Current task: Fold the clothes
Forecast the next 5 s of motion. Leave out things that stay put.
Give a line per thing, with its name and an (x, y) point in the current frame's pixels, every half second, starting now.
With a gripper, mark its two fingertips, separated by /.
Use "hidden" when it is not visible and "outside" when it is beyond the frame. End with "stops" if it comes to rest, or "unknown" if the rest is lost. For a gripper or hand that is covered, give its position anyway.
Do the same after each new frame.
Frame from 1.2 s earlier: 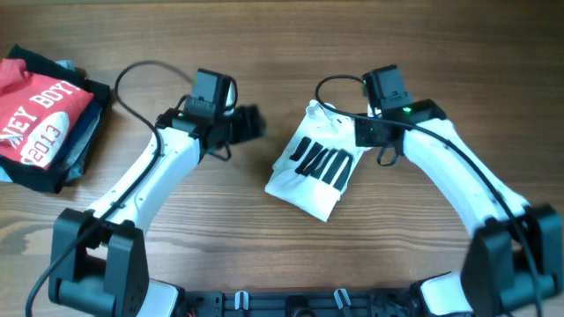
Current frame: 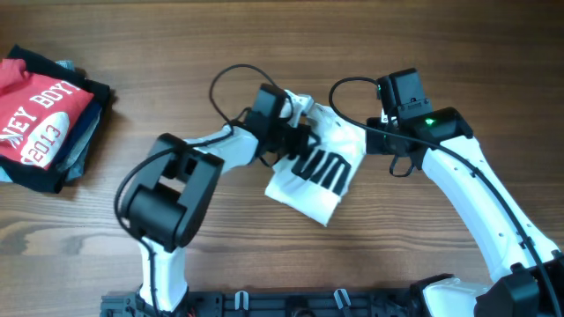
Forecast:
white shirt with black lettering: (317, 160) (162, 70) (41, 86) (37, 103) stops
robot's left gripper: (315, 139)/(316, 139) (147, 57)/(148, 57) outside outside outside (161, 59)/(204, 50) (158, 143)/(204, 133) (136, 148)/(188, 145) (141, 168)/(191, 164) stops
robot's right gripper: (372, 135)/(393, 135) (373, 139)/(394, 138) (374, 141)/(394, 140) (375, 142)/(394, 141) (372, 141)/(396, 141) (339, 97)/(382, 97) (369, 99)/(419, 100) (399, 147)/(451, 149) (386, 148)/(436, 150) (402, 165)/(450, 166) (389, 165)/(434, 160)

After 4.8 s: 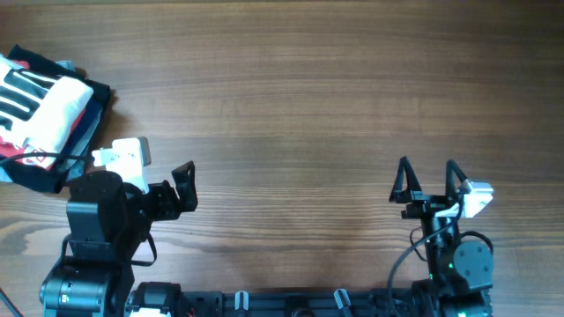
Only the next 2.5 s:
robot's left gripper: (141, 168)/(191, 165) (141, 168)/(191, 165) (141, 168)/(191, 165) (144, 180)/(193, 177) (150, 164)/(197, 167) (153, 168)/(200, 170)
robot's right gripper: (404, 158)/(447, 160) (383, 168)/(430, 159) stops

